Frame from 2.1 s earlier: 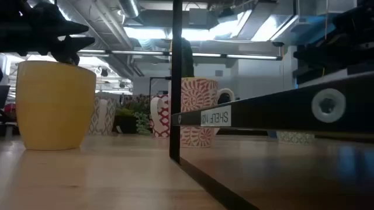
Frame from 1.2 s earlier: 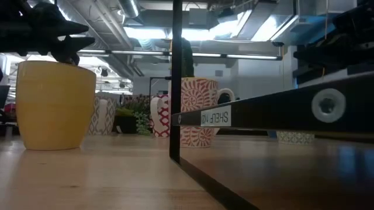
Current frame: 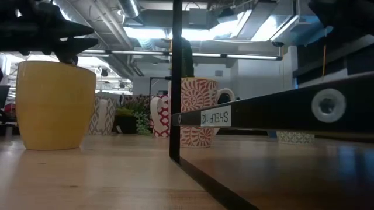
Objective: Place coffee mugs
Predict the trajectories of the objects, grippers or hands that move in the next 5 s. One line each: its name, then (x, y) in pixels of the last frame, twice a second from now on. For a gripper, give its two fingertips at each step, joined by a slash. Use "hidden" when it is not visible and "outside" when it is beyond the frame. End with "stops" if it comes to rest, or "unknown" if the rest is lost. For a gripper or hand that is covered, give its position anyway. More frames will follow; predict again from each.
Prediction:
robot's left gripper: (97, 40)/(93, 33) (100, 48)/(100, 42) outside (99, 31)/(100, 29) (109, 8)/(110, 5) (108, 17)/(109, 14) (115, 15)/(112, 4) (114, 29)/(107, 6) (112, 27)/(109, 10) (99, 30)/(99, 17) (91, 32)/(92, 23)
robot's right gripper: outside (306, 7)/(306, 11) (290, 24)/(293, 30) (288, 15)/(293, 26) (266, 29)/(271, 32) (231, 17)/(232, 19) (213, 34)/(212, 34) (198, 45)/(198, 44) (177, 42)/(176, 39) (174, 53)/(172, 48) (168, 68)/(165, 63)

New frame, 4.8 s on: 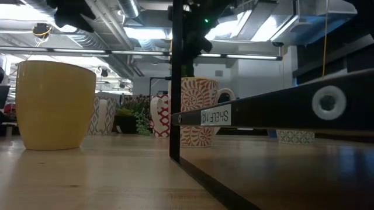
red and white lattice mug: (167, 116) (167, 116) (168, 116) (176, 111) (174, 73) (189, 25) (248, 15) (290, 20) (309, 37) (326, 36) (332, 37)
robot's left gripper: (94, 31)/(95, 21) (90, 33)/(92, 23) (90, 33)/(92, 24) (90, 33)/(92, 24) (90, 33)/(92, 25) (90, 33)/(92, 25) (89, 34)/(91, 26) (87, 36)/(88, 29) stops
robot's right gripper: (172, 61)/(169, 57) (166, 87)/(162, 82) (173, 105)/(169, 101) (179, 105)/(179, 105) (173, 65)/(173, 65) (191, 13)/(191, 13) outside outside outside outside outside

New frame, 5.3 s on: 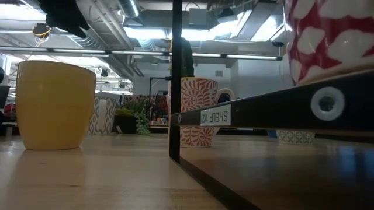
yellow mug: (56, 105) (56, 105) (56, 105) (56, 105) (56, 105) (56, 105) (56, 105) (56, 105) (58, 105) (75, 106) (113, 109)
robot's left gripper: (86, 37)/(89, 31) (86, 37)/(89, 31) (86, 37)/(89, 31) (86, 37)/(89, 31) (86, 37)/(88, 29) (81, 32)/(78, 18) (54, 51)/(42, 33) (29, 77)/(13, 64) (29, 107)/(11, 99) (51, 119)/(38, 112) (92, 116)/(85, 111)
robot's right gripper: outside outside outside outside outside outside outside outside outside outside (132, 10)/(127, 11)

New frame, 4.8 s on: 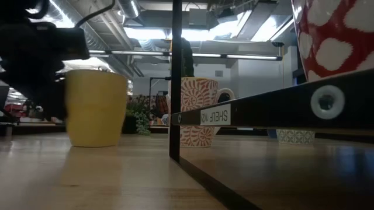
yellow mug: (96, 108) (125, 110) (136, 111) (140, 112) (141, 112) (141, 112) (141, 109) (139, 103) (140, 92) (145, 56) (203, 12)
robot's left gripper: (74, 122)/(65, 117) (103, 113)/(98, 108) (113, 113)/(111, 108) (115, 112)/(114, 108) (113, 107)/(112, 102) (99, 91)/(97, 83) (99, 82)/(98, 72) (99, 82)/(98, 72) (98, 82)/(98, 73) (97, 83)/(96, 74) (96, 84)/(94, 75)
robot's right gripper: outside (134, 34)/(128, 34) (136, 48)/(131, 49) (162, 42)/(152, 41) (156, 55)/(145, 53) (152, 66)/(140, 64) (151, 84)/(142, 82) (149, 90)/(149, 90) (152, 75)/(152, 75) (156, 45)/(156, 45) outside

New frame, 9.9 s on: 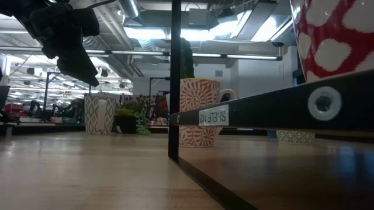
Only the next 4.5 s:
gray diamond-patterned mug: (100, 116) (100, 116) (100, 116) (100, 116) (98, 116) (91, 116) (107, 107) (134, 98) (152, 105) (159, 112)
robot's left gripper: (98, 83)/(96, 75) (96, 84)/(93, 74) (98, 60)/(102, 55) (95, 78)/(96, 78) (92, 95)/(89, 96) (91, 104)/(89, 105) (102, 96)/(102, 96) (127, 84)/(127, 84) (148, 89)/(148, 89) (150, 97)/(149, 97)

